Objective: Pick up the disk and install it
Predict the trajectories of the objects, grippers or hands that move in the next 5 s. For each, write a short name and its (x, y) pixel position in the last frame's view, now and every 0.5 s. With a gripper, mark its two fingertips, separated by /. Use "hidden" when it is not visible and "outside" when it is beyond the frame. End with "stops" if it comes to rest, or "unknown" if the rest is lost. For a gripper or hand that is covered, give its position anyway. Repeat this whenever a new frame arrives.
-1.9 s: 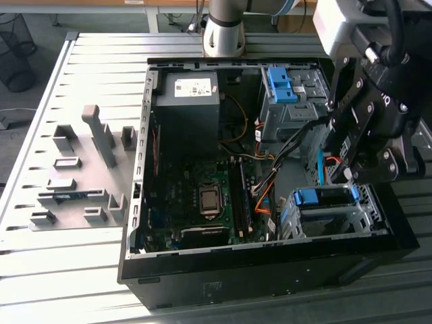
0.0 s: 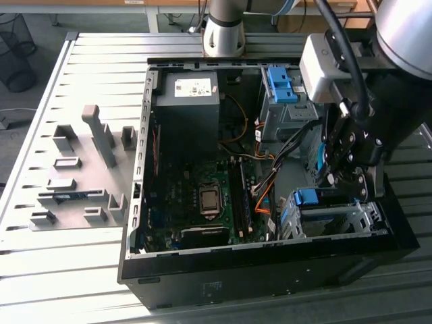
gripper: (333, 215)/(333, 215) (330, 219)/(330, 219) (328, 221)/(328, 222) (328, 222)/(328, 222) (328, 222)/(328, 222) (328, 222)/(329, 222) (343, 223)/(343, 223) (357, 223)/(357, 223) (359, 218)/(360, 218) (363, 214)/(363, 214) (365, 212)/(366, 213)

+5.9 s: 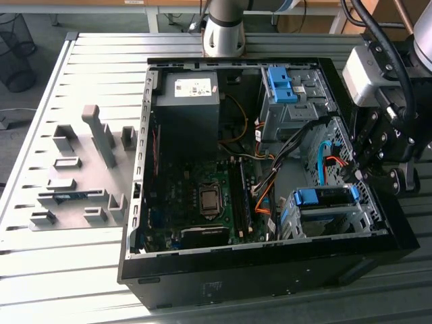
gripper: (366, 212)/(366, 213) (367, 212)/(367, 213) (368, 210)/(369, 211) (364, 204)/(365, 204) (364, 203)/(365, 204) (363, 199)/(367, 208) (361, 200)/(365, 208) (359, 202)/(363, 210) (360, 201)/(364, 209) stops

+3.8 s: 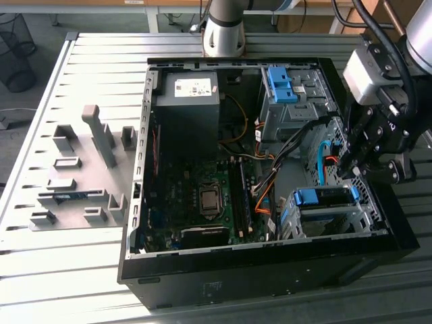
gripper: (359, 202)/(363, 210) (361, 199)/(365, 208) (361, 198)/(366, 207) (358, 195)/(364, 209) (356, 197)/(363, 210) (358, 201)/(361, 206) (353, 201)/(355, 205) (354, 202)/(356, 206) (355, 208)/(357, 212) (352, 211)/(353, 216) (352, 213)/(353, 217)

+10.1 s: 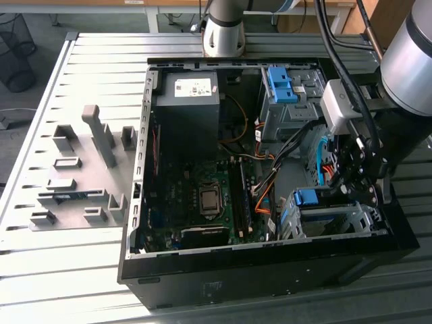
gripper: (349, 220)/(351, 224) (349, 220)/(351, 224) (350, 215)/(354, 224) (352, 213)/(356, 222) (354, 217)/(354, 217) (354, 217)/(354, 217) (354, 217)/(354, 217) (354, 217)/(354, 217) (347, 217)/(348, 218) (337, 218)/(337, 218) (338, 217)/(338, 217)

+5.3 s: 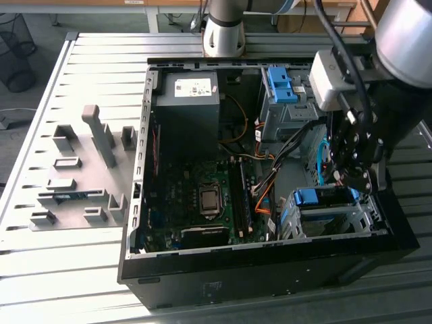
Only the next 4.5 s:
gripper: (341, 213)/(341, 213) (347, 203)/(347, 203) (350, 194)/(350, 195) (348, 187)/(348, 188) (345, 179)/(345, 179) (345, 179)/(345, 179) (345, 179)/(345, 180) (344, 177)/(346, 182) (343, 179)/(345, 183) (342, 182)/(346, 190)

